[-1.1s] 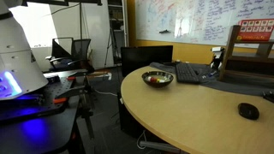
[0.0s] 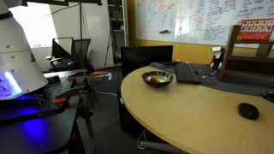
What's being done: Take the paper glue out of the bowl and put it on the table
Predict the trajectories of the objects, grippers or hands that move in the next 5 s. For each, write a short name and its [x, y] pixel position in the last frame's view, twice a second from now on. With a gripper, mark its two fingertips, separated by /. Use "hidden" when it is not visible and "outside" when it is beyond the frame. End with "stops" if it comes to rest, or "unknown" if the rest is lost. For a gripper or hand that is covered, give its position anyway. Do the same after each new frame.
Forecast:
gripper: [117, 1]/[117, 6] [133, 32]/[137, 32] [143, 51]/[150, 47] [148, 65]/[154, 60] [150, 73]/[155, 69] [153, 80]/[157, 76] [156, 79]/[157, 77] [155, 78]/[156, 77] [151, 82]/[155, 79] [154, 81]/[156, 80] [158, 74]/[160, 72]

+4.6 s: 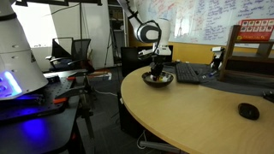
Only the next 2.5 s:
glue stick: [159, 78] [157, 81] [154, 85] [154, 97] [153, 103] [152, 104]
gripper: [155, 80]/[157, 79] [157, 74]/[159, 72] [148, 88]/[152, 86] [148, 97]/[153, 94] [149, 96]/[160, 89] [148, 82]/[161, 75]

